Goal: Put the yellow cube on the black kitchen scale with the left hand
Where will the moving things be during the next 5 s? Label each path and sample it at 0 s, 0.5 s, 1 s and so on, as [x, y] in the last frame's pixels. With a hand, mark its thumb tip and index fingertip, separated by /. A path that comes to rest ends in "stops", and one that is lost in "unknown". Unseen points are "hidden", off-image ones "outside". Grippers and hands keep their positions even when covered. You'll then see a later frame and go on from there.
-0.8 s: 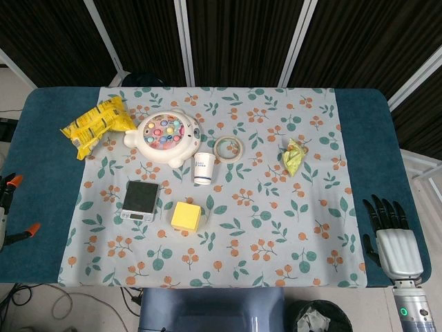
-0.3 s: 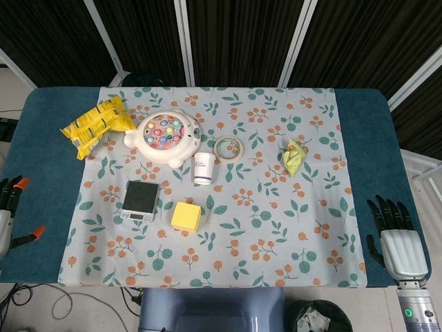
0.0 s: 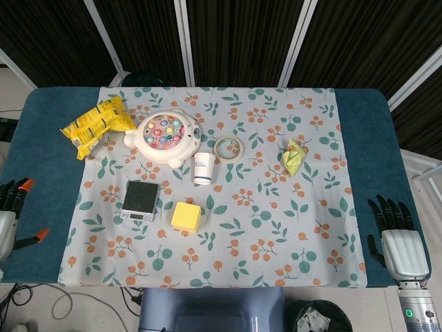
left hand: [48, 230]/[33, 181] [69, 226]/[75, 191] [93, 232]/[105, 204] [104, 239]/[117, 213] [108, 239]/[121, 214] [109, 238]/[123, 213] [110, 238]/[124, 213] [110, 238]/[124, 214] [111, 237]/[125, 209] [122, 231]/[134, 192] [150, 224]/[169, 180]

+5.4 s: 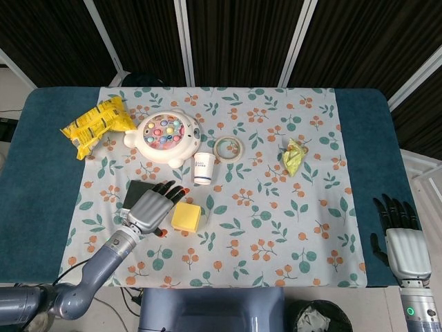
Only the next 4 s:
yellow cube: [186, 216] [186, 216] [183, 209] [158, 192] [135, 189] [138, 194] stops
left hand: [166, 232]/[189, 190] [174, 233]/[199, 196] [176, 222]/[196, 192] [151, 206]/[168, 174] [129, 203]/[143, 171] [132, 206]/[146, 176] [132, 205]/[146, 176] [130, 208]/[147, 173] [107, 205]/[117, 162]

